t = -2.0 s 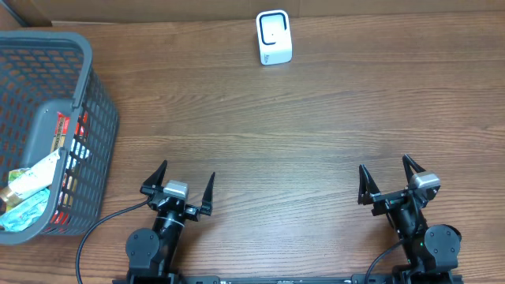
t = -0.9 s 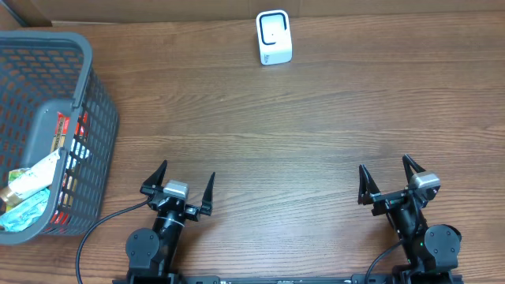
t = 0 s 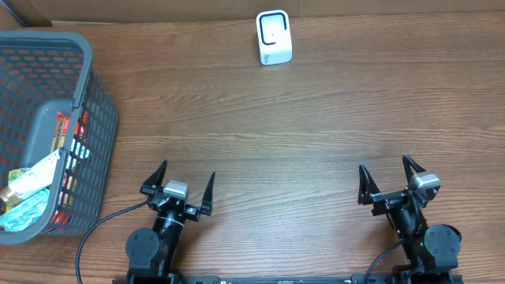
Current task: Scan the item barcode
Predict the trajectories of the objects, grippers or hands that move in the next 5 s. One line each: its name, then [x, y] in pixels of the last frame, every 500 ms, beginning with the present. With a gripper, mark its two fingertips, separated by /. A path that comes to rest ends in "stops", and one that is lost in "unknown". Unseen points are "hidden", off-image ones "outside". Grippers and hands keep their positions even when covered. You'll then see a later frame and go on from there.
robot's left gripper: [169, 162]/[210, 173] [169, 162]/[210, 173] [169, 162]/[210, 173] [169, 162]/[210, 173] [169, 162]/[210, 173] [169, 162]/[210, 173] [170, 161]/[211, 174] [187, 163]/[225, 182] [178, 134]/[220, 153] [171, 98]/[217, 118] [37, 125]/[87, 102]
robot's right gripper: [362, 165]/[402, 156] [362, 165]/[402, 156] [362, 165]/[402, 156] [362, 165]/[402, 156] [362, 165]/[402, 156] [362, 165]/[402, 156] [361, 166]/[400, 157] [352, 172]/[385, 158] [349, 172]/[380, 152] [345, 150]/[377, 141] [340, 152]/[371, 144]

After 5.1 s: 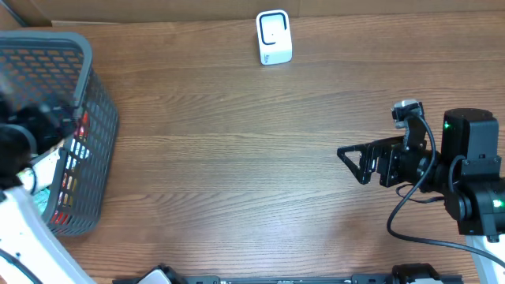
white tube with gold cap: [32, 179] [32, 179] [32, 179] [36, 162] [40, 144] [82, 123] [151, 98] [199, 116] [242, 145] [267, 162] [267, 162]
teal packet: [25, 211] [25, 211] [25, 211] [31, 189] [38, 168] hidden hidden hidden hidden [46, 131] [46, 131]
green and yellow pouch: [21, 191] [21, 191] hidden hidden [26, 174] stops
robot's left gripper: [16, 140]/[62, 109] [4, 183]/[28, 141] [31, 188]/[46, 151] [47, 174]/[47, 173] [47, 152]/[48, 151] outside [141, 72]/[142, 72] [244, 128]/[245, 128] [252, 148]/[271, 146] [122, 56]/[154, 42] outside/[19, 107]
robot's right gripper: [340, 153]/[371, 145] [341, 159]/[373, 152] [343, 165]/[376, 159] [344, 166]/[377, 161] stops

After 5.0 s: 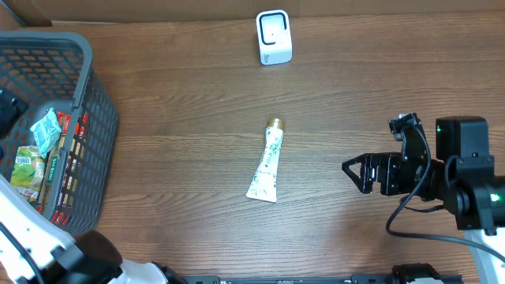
teal packet: [46, 131] [46, 133] [48, 137] [49, 142] [51, 144] [52, 141] [52, 137] [50, 133] [46, 114] [31, 46] [200, 93]
robot's left gripper: outside/[19, 104] [20, 125]/[48, 106] [45, 132]/[67, 121] [57, 137]/[57, 137] [52, 142]/[54, 141] [43, 158]/[72, 136] [42, 153]/[71, 130] [61, 142]/[62, 142] [51, 135]/[52, 134] [54, 70]/[56, 69] [209, 118]/[210, 118]
robot's right gripper: [345, 167]/[379, 164] [342, 165]/[375, 163] [341, 164]/[375, 163] [341, 164]/[375, 162] [341, 164]/[375, 162] [341, 162]/[375, 161] [341, 161]/[374, 160] stops

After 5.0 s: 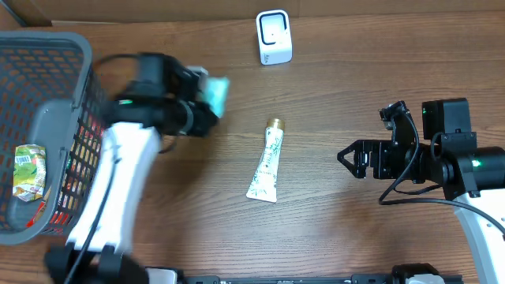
teal packet: [212, 96] [233, 138] [233, 151] stops
orange spaghetti pack: [72, 170] [72, 170] [72, 170] [72, 170] [72, 170] [72, 170] [73, 169] [74, 167] [63, 154] [37, 120] [34, 98]
robot's left gripper: [213, 123]/[215, 123] [211, 146]/[242, 149] [74, 75]/[127, 64] [7, 147]/[39, 114] [46, 162]/[80, 140] [55, 171]/[90, 156] [61, 170]/[94, 156] [73, 156]/[75, 155] [61, 150]/[63, 149] [27, 105]/[29, 104] [4, 55]/[6, 55]

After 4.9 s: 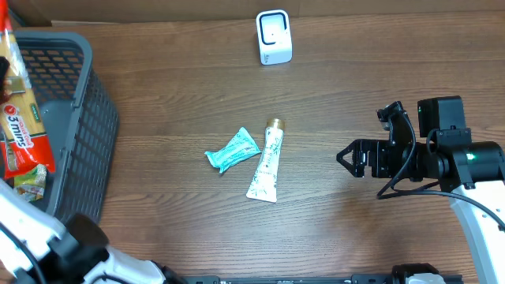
teal packet: [233, 151] [233, 151] [233, 151] [249, 144] stops
orange spaghetti pack: [17, 93] [99, 120] [180, 146] [211, 167] stops
robot's left gripper: outside [137, 70]/[139, 70] [193, 121]/[195, 121] [198, 133]/[231, 125] [58, 57]/[111, 42] outside/[30, 120] [8, 171]/[45, 146] [14, 164]/[52, 151] [17, 177]/[56, 167] [14, 189]/[42, 179] [36, 179]/[37, 179]

